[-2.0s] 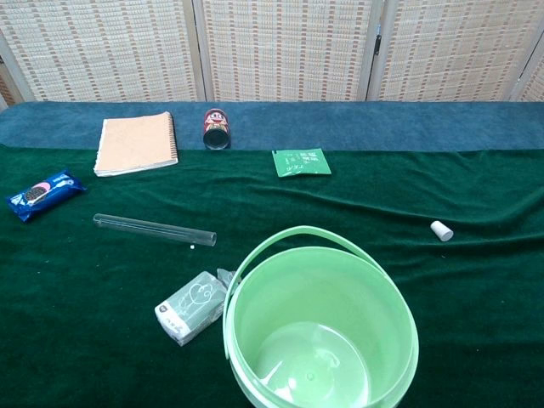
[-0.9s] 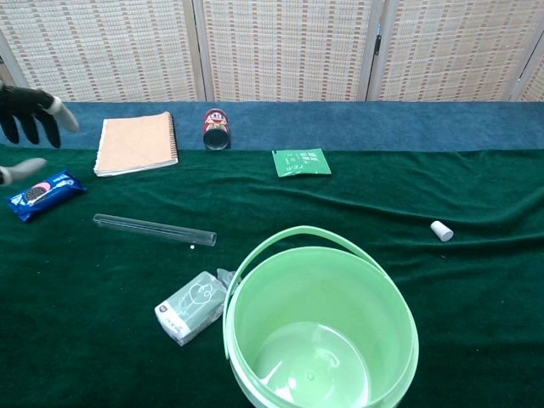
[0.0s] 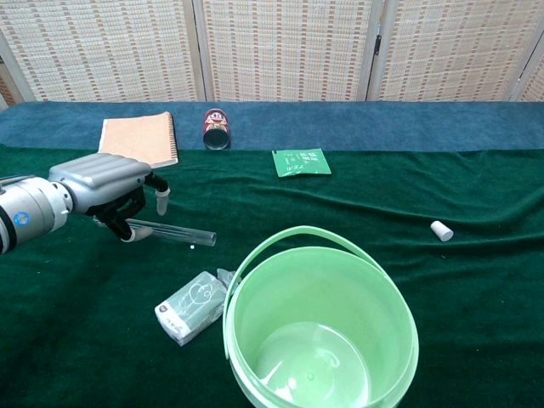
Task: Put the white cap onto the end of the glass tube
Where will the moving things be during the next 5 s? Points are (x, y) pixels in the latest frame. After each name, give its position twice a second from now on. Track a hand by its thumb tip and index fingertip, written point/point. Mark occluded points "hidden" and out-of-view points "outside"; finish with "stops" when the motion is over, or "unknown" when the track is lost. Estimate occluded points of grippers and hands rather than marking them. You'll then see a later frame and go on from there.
clear glass test tube: (155, 230) (155, 230) (157, 229) (159, 225) (167, 205) (165, 184) (163, 184) (165, 194) (164, 199) stops
small white cap: (442, 230) (442, 230) (442, 230) (442, 230) (442, 230) (442, 230) (442, 230) (442, 230) (439, 229) (435, 220) (433, 217)
left robot hand: (150, 230)/(162, 212) (148, 235)/(153, 218) (149, 233)/(153, 218) (151, 230)/(154, 216) (157, 212)/(160, 197) (150, 192)/(156, 178) (150, 194)/(156, 179) (150, 202)/(156, 186) (151, 207)/(156, 191) (151, 210)/(156, 195) (151, 211)/(156, 196)
right robot hand: outside outside outside outside outside outside (501, 210)/(456, 141) (468, 229)/(426, 164) (446, 230)/(406, 167) (441, 214)/(403, 152) (435, 208)/(401, 148)

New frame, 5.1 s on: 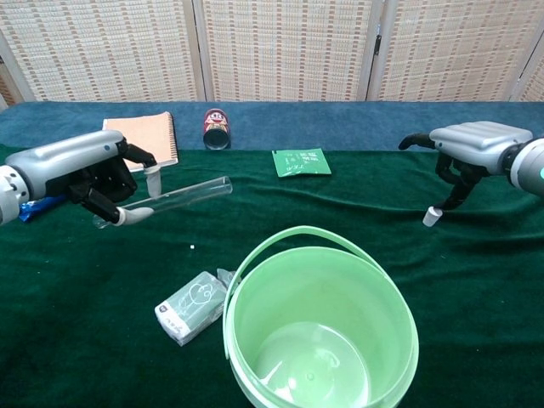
clear glass test tube: (162, 202) (163, 205) (162, 206) (161, 209) (160, 212) (158, 212) (172, 199) (197, 178) (229, 165) (243, 160) (246, 161)
small white cap: (433, 217) (433, 217) (433, 217) (433, 217) (433, 217) (432, 216) (406, 179) (364, 117) (326, 90) (323, 87) (314, 95)
left robot hand: (151, 211)/(156, 196) (151, 213)/(156, 198) (152, 215)/(156, 199) (150, 217)/(155, 202) (149, 219)/(153, 204) (147, 220)/(151, 204) (160, 209)/(164, 194) (183, 191)/(187, 177) (214, 180)/(218, 167) (226, 178)/(230, 163) (230, 178)/(234, 164)
right robot hand: (434, 207)/(400, 147) (447, 207)/(418, 155) (469, 211)/(445, 175) (450, 218)/(433, 194) (440, 220)/(428, 203) (436, 220)/(427, 206) (412, 182)/(403, 166) (375, 119)/(363, 100) (338, 92)/(326, 71) (336, 88)/(324, 67) (325, 97)/(313, 76)

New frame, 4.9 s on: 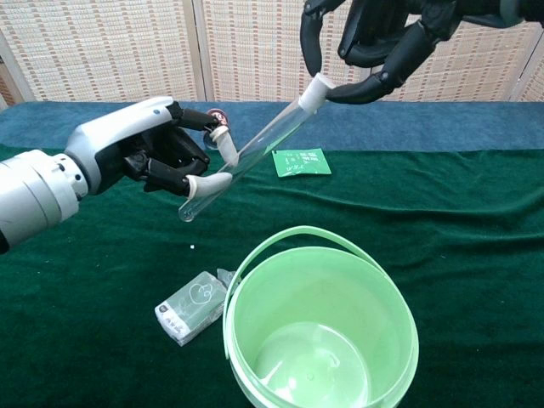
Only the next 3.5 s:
clear glass test tube: (246, 160) (243, 165) (239, 165) (220, 183) (188, 207) (189, 227) (193, 225) (193, 225)
small white cap: (316, 93) (304, 104) (301, 109) (296, 159) (260, 201) (255, 230) stops
left robot hand: (230, 178)/(234, 163) (230, 180)/(234, 165) (224, 181)/(228, 167) (207, 190)/(211, 176) (181, 212)/(184, 198) (183, 231)/(185, 218) (145, 206)/(164, 147) outside
right robot hand: (328, 94)/(315, 73) (313, 106)/(303, 87) (311, 112)/(299, 94) (340, 126)/(284, 26) (428, 126)/(373, 18) (481, 142)/(434, 40) (542, 145)/(514, 41) outside

